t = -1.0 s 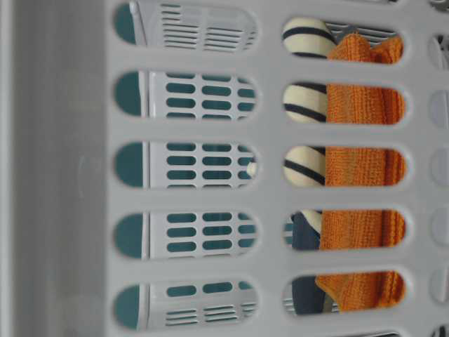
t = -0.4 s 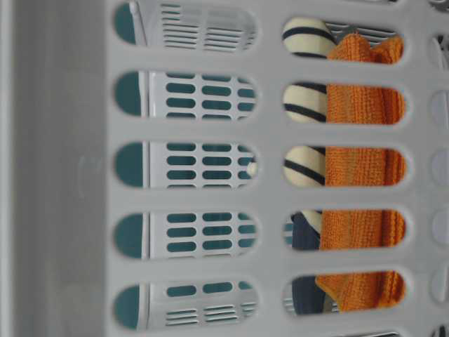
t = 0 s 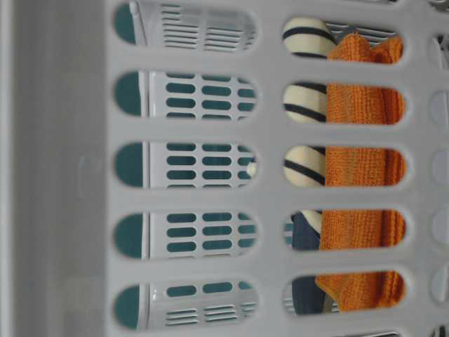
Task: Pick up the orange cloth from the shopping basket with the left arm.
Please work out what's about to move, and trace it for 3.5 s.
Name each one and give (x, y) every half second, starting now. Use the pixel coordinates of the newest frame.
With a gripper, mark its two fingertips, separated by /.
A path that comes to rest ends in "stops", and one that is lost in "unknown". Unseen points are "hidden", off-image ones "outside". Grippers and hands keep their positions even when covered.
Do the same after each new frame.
orange cloth: (365, 173) (365, 173) (366, 173) (362, 175) (226, 159) hidden hidden hidden
robot gripper: outside (216, 199)/(219, 213) (368, 181)/(366, 200) (366, 183)/(365, 194) (220, 179)/(217, 187) outside outside outside

